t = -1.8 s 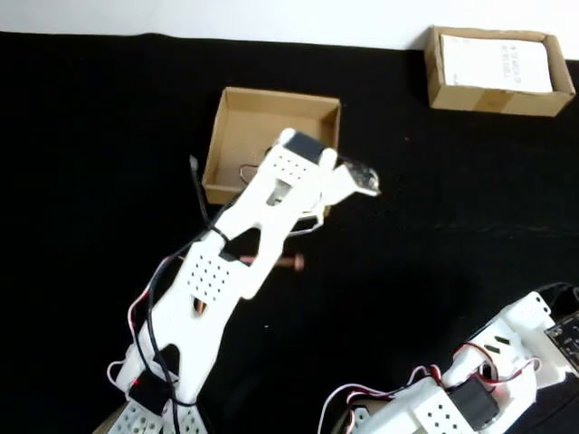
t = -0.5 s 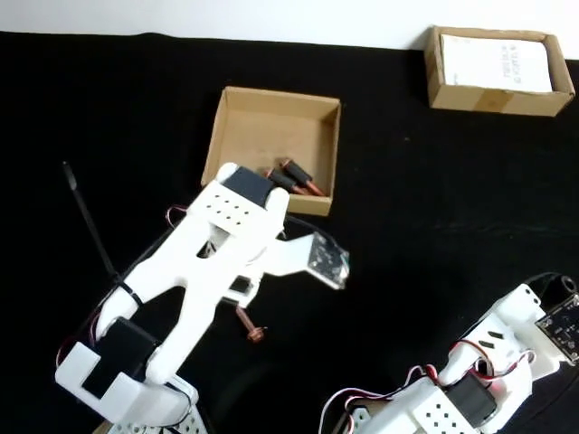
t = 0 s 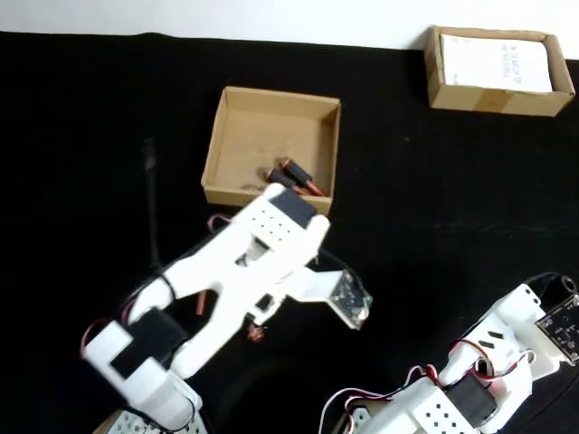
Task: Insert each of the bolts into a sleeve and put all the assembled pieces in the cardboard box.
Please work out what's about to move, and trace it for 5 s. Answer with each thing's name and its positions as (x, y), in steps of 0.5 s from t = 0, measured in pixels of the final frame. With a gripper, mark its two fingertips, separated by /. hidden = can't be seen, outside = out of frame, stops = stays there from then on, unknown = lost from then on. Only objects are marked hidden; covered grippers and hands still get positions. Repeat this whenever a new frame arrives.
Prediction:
copper bolt: (242, 312) (242, 312) (242, 312) (242, 312) (242, 312) (242, 312) (242, 311) (246, 308) hidden (270, 226) (271, 234)
black sleeve: (567, 285) (567, 285) hidden hidden hidden hidden hidden hidden (576, 255) (560, 247) (560, 247)
left gripper: (251, 269)/(244, 289) (261, 291)/(246, 316) (259, 285)/(245, 308) (261, 262)/(251, 284) (260, 245)/(251, 268) (254, 288)/(238, 308) (252, 291)/(236, 310) (252, 301)/(242, 309) (269, 264)/(261, 273) (271, 220)/(271, 231) (268, 228)/(272, 239)
right gripper: (562, 276)/(574, 292) (562, 276)/(574, 292) (570, 267)/(577, 282) (575, 256)/(577, 272) (575, 253)/(577, 269) (575, 253)/(577, 269) (575, 253)/(577, 269) (575, 253)/(577, 269) (570, 247)/(577, 262) (551, 238)/(570, 253) (551, 238)/(570, 253)

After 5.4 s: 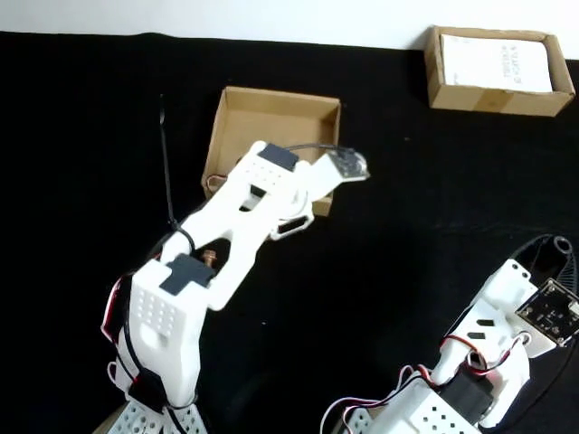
copper bolt: hidden (271, 236) (269, 215) (267, 193) (265, 172) (285, 169) (312, 165) (335, 167) (352, 177) (366, 189) (379, 202)
black sleeve: (560, 247) (560, 247) (489, 246) (417, 244) (346, 243) (334, 233) (334, 221) (336, 216) (346, 215) (362, 212) (379, 209)
left gripper: (266, 226)/(272, 239) (267, 229)/(273, 240) (264, 207)/(272, 215) (261, 185)/(271, 191) (259, 163)/(270, 167) (279, 160)/(294, 164) (306, 156)/(321, 161) (329, 160)/(345, 165) (333, 175)/(348, 181) (326, 194)/(341, 200) (318, 213)/(333, 219)
right gripper: (551, 238)/(570, 253) (551, 238)/(570, 253) (479, 239)/(499, 249) (407, 241)/(427, 245) (335, 242)/(356, 241) (323, 233)/(344, 229) (324, 220)/(344, 216) (326, 214)/(346, 211) (336, 212)/(356, 209) (351, 208)/(373, 206) (367, 203)/(389, 202)

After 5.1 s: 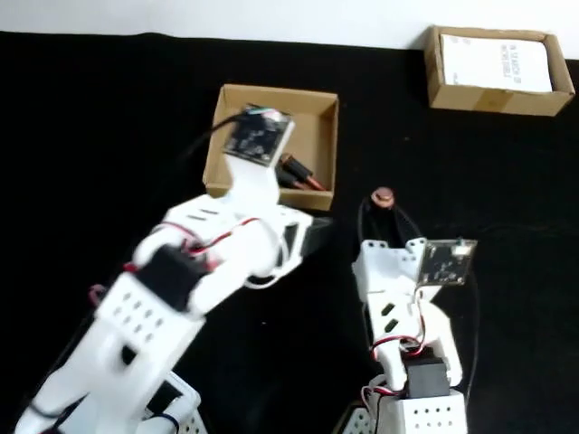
open cardboard box: (272, 146) (272, 146) (272, 146) (272, 146) (272, 146) (272, 146) (274, 138) (275, 134) (275, 133) stops
copper bolt: (382, 204) (380, 138) hidden hidden hidden (321, 162) (321, 156) (321, 153) stops
black sleeve: (382, 209) (380, 142) hidden hidden hidden (321, 157) (321, 151) (321, 148) stops
copper bolt in black sleeve: (287, 180) (287, 180) (287, 180) (287, 180) hidden (287, 180) (285, 172) (284, 168) (284, 167) (284, 166) hidden
copper bolt in black sleeve: (301, 172) (301, 172) hidden hidden hidden (301, 172) (301, 165) (301, 161) (301, 161) (301, 160) hidden
left gripper: (317, 217)/(332, 223) (169, 179)/(181, 184) (156, 228)/(165, 232) (148, 256)/(156, 260) (144, 254)/(152, 258) (132, 253)/(140, 256) (125, 251)/(133, 254) stops
right gripper: (370, 203)/(393, 202) (368, 137)/(391, 137) (333, 150)/(352, 149) (311, 160)/(329, 157) (304, 174)/(324, 168) (292, 205)/(311, 193) (279, 209)/(295, 193) (274, 207)/(288, 191) (274, 206)/(288, 190) (275, 203)/(288, 188) (273, 197)/(285, 184)

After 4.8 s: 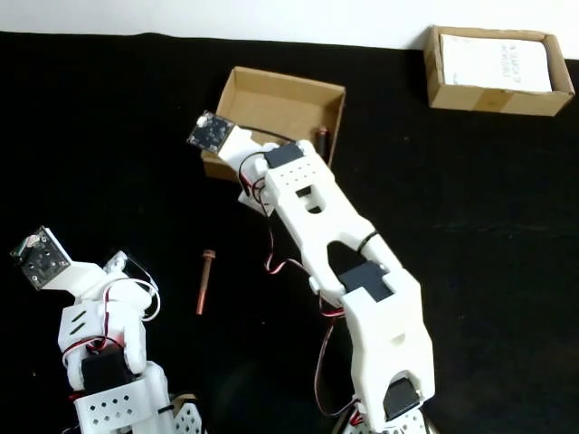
copper bolt: (204, 281) (204, 281) (204, 281) (204, 281) (204, 281) (204, 281) (204, 281) (207, 278) (220, 263) (233, 248) (251, 217)
black sleeve: hidden hidden hidden hidden hidden hidden (398, 243) (398, 247) (391, 246) (384, 245) (375, 235)
left gripper: (124, 250)/(132, 254) (124, 250)/(132, 254) (126, 250)/(134, 254) (143, 255)/(152, 259) (151, 256)/(163, 258) (175, 262)/(192, 264) (195, 268)/(215, 271) (201, 271)/(215, 274) (213, 258)/(228, 262) (226, 245)/(241, 249) (243, 215)/(259, 220)
right gripper: (274, 199)/(287, 185) (272, 195)/(283, 183) (279, 198)/(291, 187) (324, 110)/(342, 105) (371, 160)/(394, 155) (380, 203)/(402, 199) (387, 238)/(409, 236) (387, 242)/(409, 241) (380, 241)/(402, 240) (373, 239)/(394, 239) (364, 230)/(385, 230)

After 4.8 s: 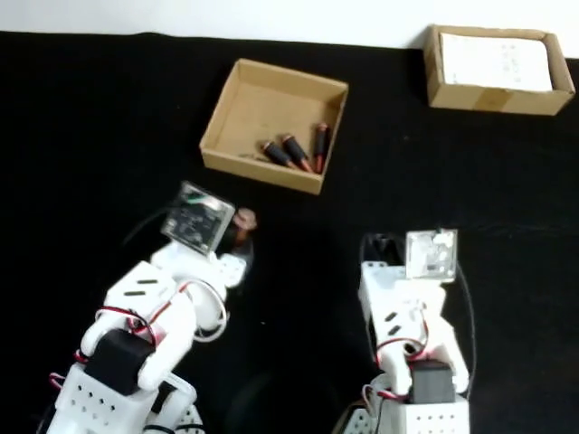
copper bolt: (241, 239) (266, 183) (301, 140) (362, 146) (371, 155) (368, 167) (365, 179) (363, 192) (366, 207) (372, 189) (352, 147)
black sleeve: (380, 244) (368, 222) (359, 204) (359, 204) (359, 204) (359, 204) (359, 204) (360, 206) (365, 214) (372, 193) (352, 147)
left gripper: (233, 237)/(249, 241) (258, 181)/(275, 187) (293, 137)/(311, 144) (355, 142)/(372, 150) (365, 151)/(381, 157) (362, 165)/(377, 171) (359, 178)/(374, 184) (344, 192)/(359, 198) (282, 209)/(297, 215) (223, 223)/(236, 227) (168, 223)/(179, 226)
right gripper: (369, 239)/(390, 239) (357, 217)/(378, 216) (347, 200)/(369, 198) (347, 200)/(369, 198) (347, 200)/(369, 198) (347, 200)/(369, 198) (347, 200)/(369, 198) (348, 201)/(370, 199) (353, 206)/(376, 205) (360, 184)/(383, 184) (340, 142)/(362, 140)

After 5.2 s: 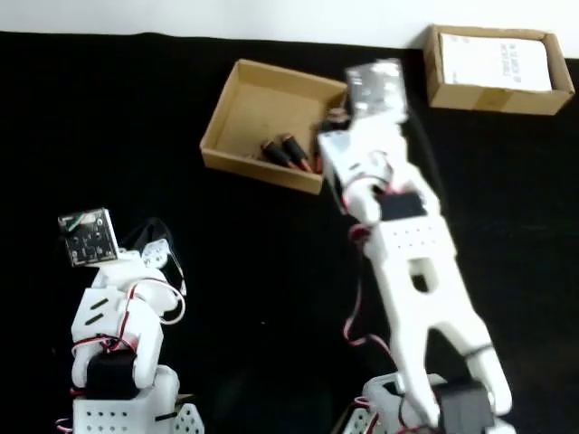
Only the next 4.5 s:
copper bolt: (337, 131) hidden hidden hidden (301, 132) stops
black sleeve: (337, 129) hidden hidden hidden (300, 129) stops
left gripper: (149, 221)/(160, 222) (149, 238)/(160, 240) (149, 238)/(160, 240) (150, 239)/(161, 241) (150, 240)/(161, 242) (152, 245)/(163, 246) (156, 259)/(166, 260) (160, 282)/(170, 284) (162, 290)/(172, 292) (163, 299)/(173, 300)
right gripper: (327, 126)/(347, 123) (307, 128)/(324, 120) (293, 132)/(310, 126) (305, 116)/(326, 111) (317, 101)/(342, 97) (372, 130)/(402, 128) (415, 190)/(445, 192) (420, 267)/(442, 272) (416, 283)/(435, 287) (412, 300)/(428, 302)

